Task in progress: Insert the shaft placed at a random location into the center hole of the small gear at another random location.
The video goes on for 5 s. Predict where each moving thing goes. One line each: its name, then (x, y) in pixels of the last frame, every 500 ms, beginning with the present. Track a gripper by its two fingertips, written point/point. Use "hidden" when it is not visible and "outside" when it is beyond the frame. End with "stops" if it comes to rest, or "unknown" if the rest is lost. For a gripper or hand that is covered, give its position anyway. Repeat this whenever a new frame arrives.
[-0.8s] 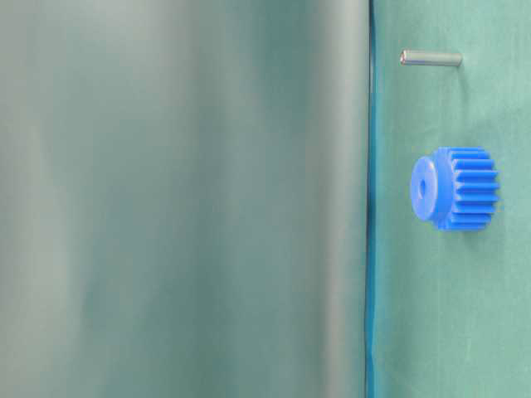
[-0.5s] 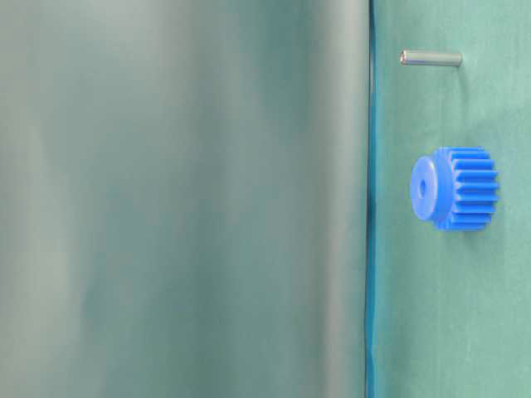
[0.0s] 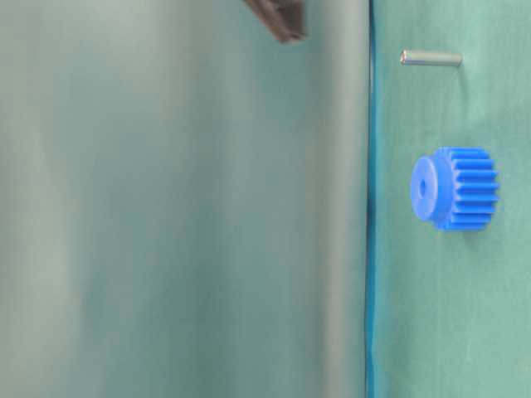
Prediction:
silver metal shaft: (431, 58) (431, 58) (430, 58) (423, 59) (386, 59) (363, 97) (364, 158) (374, 189) (397, 187) (413, 188) (431, 189)
black and white robot gripper: (286, 40)/(300, 36) (358, 55)/(353, 50) (413, 67)/(399, 61) (399, 67)/(395, 61) (362, 67)/(359, 61) (337, 104)/(335, 98) (336, 166)/(334, 160) (346, 199)/(344, 191) (369, 197)/(367, 190) (386, 199)/(383, 192) (404, 200)/(401, 193)

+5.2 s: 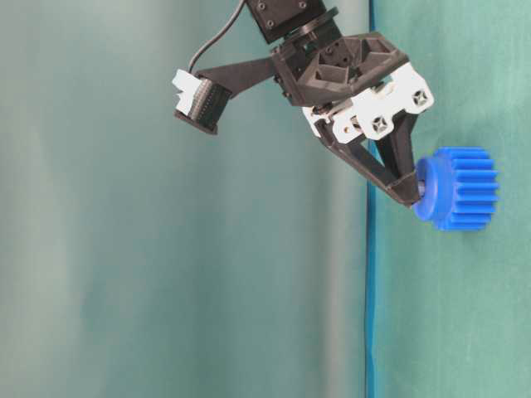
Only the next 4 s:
black and white robot gripper: (412, 200)/(408, 192) (414, 199)/(411, 192) (417, 199)/(413, 192) (419, 211)/(395, 196) (338, 215)/(322, 199) (301, 163)/(297, 149) (282, 97)/(288, 83) (262, 32)/(279, 18) (262, 29)/(279, 15)

